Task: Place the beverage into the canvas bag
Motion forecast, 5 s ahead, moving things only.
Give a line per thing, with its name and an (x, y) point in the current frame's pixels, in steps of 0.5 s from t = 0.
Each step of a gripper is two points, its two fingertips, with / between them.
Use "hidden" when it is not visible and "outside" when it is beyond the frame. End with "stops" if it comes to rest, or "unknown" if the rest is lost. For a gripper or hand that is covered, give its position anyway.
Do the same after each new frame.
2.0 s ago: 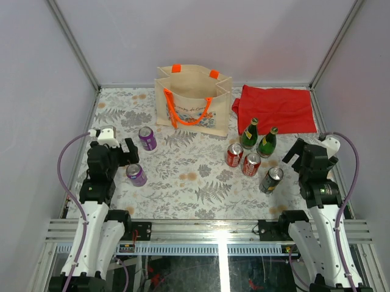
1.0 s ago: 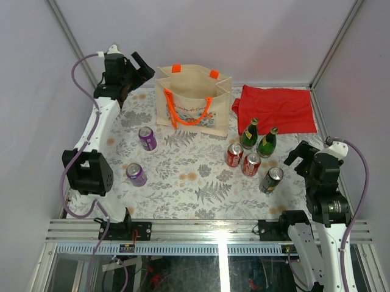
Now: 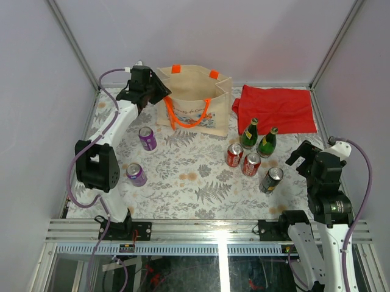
canvas bag with orange handles: (193, 100) (193, 97) (200, 106) (194, 118) (191, 127) (192, 140) (194, 143) (195, 144) stops
robot's left gripper: (163, 95)/(168, 92) (166, 82)/(166, 81) (172, 84)/(172, 84) (164, 94)/(165, 94) (166, 107)/(166, 107) (168, 114)/(168, 114) (173, 115)/(173, 115) (173, 116)/(173, 116) (174, 117)/(176, 117) (165, 115)/(178, 115) (161, 122)/(171, 122)
robot's right gripper: (294, 152)/(316, 164) (296, 151)/(318, 162) (295, 151)/(318, 162) (295, 149)/(318, 160) (288, 144)/(310, 151) (271, 123)/(288, 127) (250, 96)/(265, 99) (216, 115)/(232, 114) (215, 127)/(219, 126) (220, 127)/(220, 127) (221, 127)/(221, 127)

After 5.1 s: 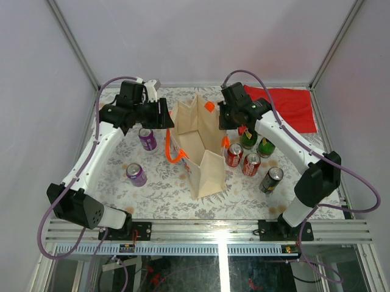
canvas bag with orange handles: (198, 145) (198, 143) (196, 137) (194, 140) (191, 143) stops
robot's left gripper: (164, 125)/(174, 125) (179, 138)/(179, 138) (161, 130)/(161, 130) (152, 131)/(152, 131) (151, 136)/(151, 136) (149, 134)/(150, 134) (142, 129)/(159, 129) (138, 111)/(160, 110) (129, 119)/(148, 115) (134, 129)/(154, 128) (134, 137)/(154, 136)
robot's right gripper: (220, 127)/(220, 127) (221, 127)/(221, 127) (233, 124)/(233, 124) (243, 135)/(243, 135) (233, 133)/(233, 133) (225, 132)/(225, 132) (221, 134)/(234, 134) (224, 119)/(244, 119) (230, 121)/(253, 121) (232, 125)/(255, 125) (233, 125)/(255, 126)

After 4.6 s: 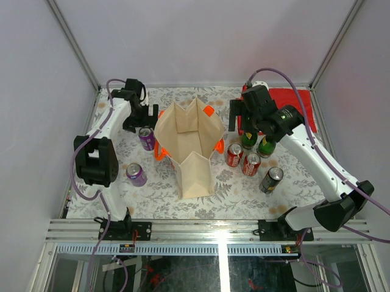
purple soda can: (147, 139) (147, 139) (146, 139) (142, 120) (148, 91) (182, 104) (184, 128) (183, 139) (182, 136) (183, 133) (183, 133)
robot's left gripper: (135, 132)/(155, 131) (134, 137)/(153, 137) (138, 137)/(151, 137) (134, 122)/(148, 122) (125, 86)/(142, 86) (165, 97)/(179, 103) (178, 121)/(190, 128) (175, 132)/(187, 139) (173, 133)/(184, 141) (176, 129)/(187, 135) (175, 129)/(187, 136)

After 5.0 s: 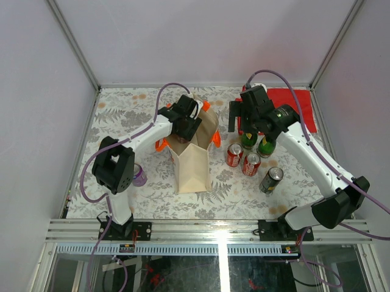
robot's left gripper: (175, 130)/(187, 136) (175, 131)/(187, 137) (174, 130)/(188, 137) (175, 121)/(190, 128) (174, 103)/(191, 111) (129, 101)/(148, 103) (129, 143)/(143, 153) (131, 153)/(143, 163) (131, 156)/(142, 166) (129, 161)/(140, 171) (129, 168)/(138, 177)
robot's right gripper: (232, 127)/(255, 127) (232, 127)/(255, 128) (232, 128)/(255, 128) (232, 129)/(255, 129) (232, 126)/(255, 127) (231, 119)/(254, 119) stops

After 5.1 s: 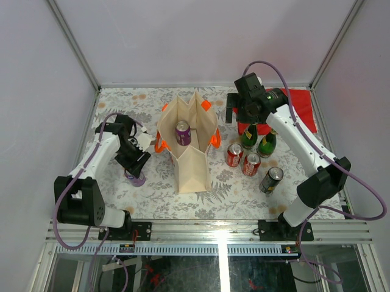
canvas bag with orange handles: (190, 141) (190, 141) (190, 141) (190, 141) (190, 141) (190, 141) (191, 141) (196, 140) stops
purple soda can: (135, 175) (135, 160) (132, 127) (158, 92) (200, 106) (196, 120) (197, 133) (197, 133) (197, 134) (194, 140) (192, 146)
robot's left gripper: (130, 169)/(137, 176) (129, 157)/(139, 165) (123, 123)/(135, 129) (133, 79)/(146, 84) (190, 99)/(199, 108) (187, 113)/(196, 122) (191, 126)/(199, 135) (191, 125)/(199, 134) (191, 126)/(199, 135) (189, 129)/(197, 138) (188, 123)/(200, 136)

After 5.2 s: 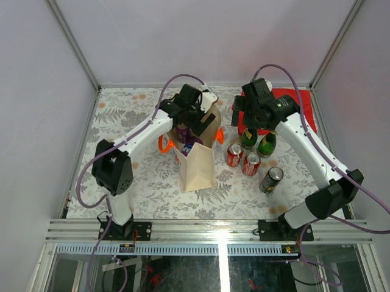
robot's left gripper: (188, 118)/(202, 130) (186, 120)/(197, 133) (183, 146)/(185, 161) (191, 147)/(190, 164) (195, 150)/(192, 167) (193, 151)/(191, 167) (195, 139)/(197, 156) (189, 143)/(196, 156) (190, 149)/(197, 160) (189, 148)/(196, 159) (184, 151)/(194, 162)
robot's right gripper: (236, 123)/(259, 126) (237, 124)/(259, 127) (233, 119)/(256, 121) (232, 116)/(255, 116) (234, 115)/(257, 116) (234, 112)/(257, 113) (235, 112)/(257, 113) (236, 113)/(258, 114) stops

